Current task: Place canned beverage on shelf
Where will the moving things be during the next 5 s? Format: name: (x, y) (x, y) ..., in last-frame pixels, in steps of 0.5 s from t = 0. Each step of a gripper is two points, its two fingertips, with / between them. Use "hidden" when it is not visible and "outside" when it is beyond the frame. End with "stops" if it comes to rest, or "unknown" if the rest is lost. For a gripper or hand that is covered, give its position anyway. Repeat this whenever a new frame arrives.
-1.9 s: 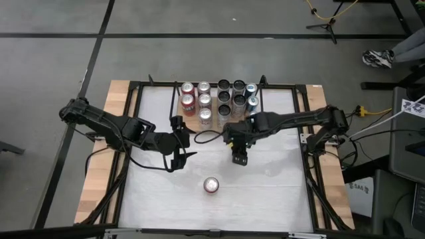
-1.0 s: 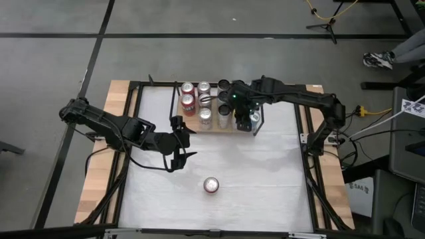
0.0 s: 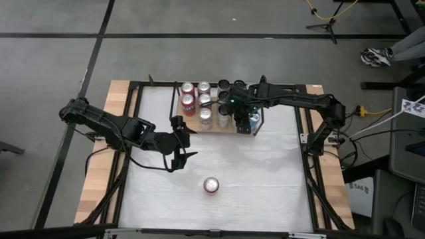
robot's right gripper: (237, 124)/(237, 113) (237, 124)/(237, 113) (237, 124)/(237, 113) (237, 123)/(237, 113) (237, 124)/(237, 113) (237, 124)/(237, 113) (237, 125)/(237, 111) (237, 124)/(238, 108) (238, 122)/(239, 106) (241, 118)/(243, 102) (241, 130)/(242, 114)

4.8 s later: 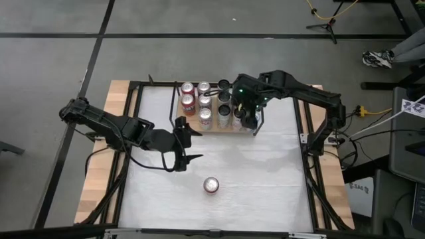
red soda can: (211, 186) (211, 186) (211, 186) (211, 186) (211, 186) (211, 186) (211, 186) (211, 186) (212, 189) (213, 195) (213, 200)
robot's left gripper: (202, 136)/(203, 154) (212, 145)/(213, 163) (214, 166)/(218, 183) (213, 173)/(219, 188) (211, 173)/(218, 188) (210, 176)/(217, 191) (211, 175)/(217, 190) (212, 177)/(218, 191) (212, 179)/(217, 192) (217, 192)/(215, 207) (218, 192)/(214, 208)
robot's right gripper: (241, 122)/(243, 106) (243, 144)/(241, 126) (245, 156)/(241, 137) (239, 158)/(237, 139) stops

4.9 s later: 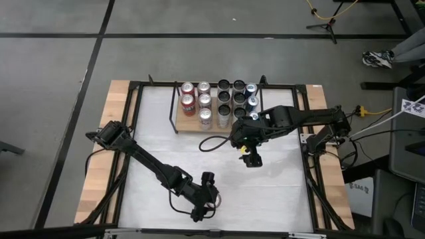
robot's right gripper: (239, 158)/(237, 139) (239, 158)/(237, 139) (239, 158)/(237, 139) (239, 158)/(237, 139) (239, 158)/(237, 139) (239, 158)/(237, 139) (245, 157)/(242, 138) (265, 160)/(260, 139) (276, 157)/(270, 138) (288, 148)/(282, 131) (280, 148)/(277, 131)

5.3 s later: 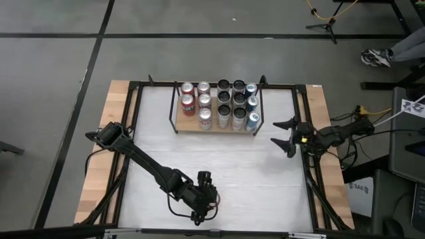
robot's right gripper: (271, 139)/(273, 125) (269, 147)/(269, 132) (275, 164)/(269, 149) (273, 162)/(267, 145) (271, 155)/(266, 138) stops

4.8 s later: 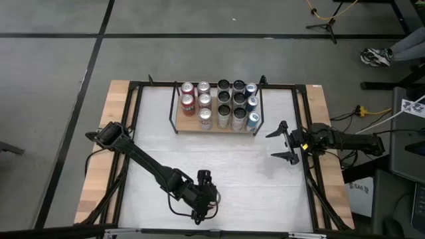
red soda can: (213, 199) (213, 199) (213, 199) (215, 199) (220, 192) (224, 176) (214, 162) (198, 142) (190, 128) (190, 122) (190, 120)
robot's left gripper: (216, 188)/(213, 207) (216, 189)/(214, 207) (216, 189)/(214, 207) (217, 191)/(215, 205) (223, 182)/(221, 197) (228, 168)/(228, 182) (218, 156)/(217, 171) (196, 132)/(197, 145) (192, 118)/(193, 129) (191, 114)/(191, 125) (190, 111)/(192, 122)

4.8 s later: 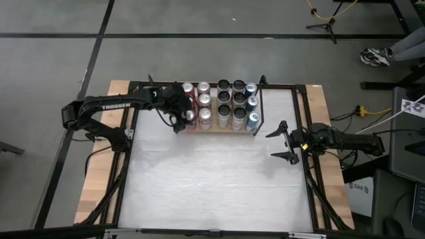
robot's left gripper: (191, 112)/(192, 123) (190, 110)/(191, 121) (190, 111)/(191, 123) (190, 111)/(191, 123) (190, 111)/(191, 123) (189, 110)/(191, 122) (189, 110)/(191, 122) (189, 108)/(191, 123) (190, 108)/(192, 123) (185, 100)/(188, 116) (176, 99)/(178, 117)

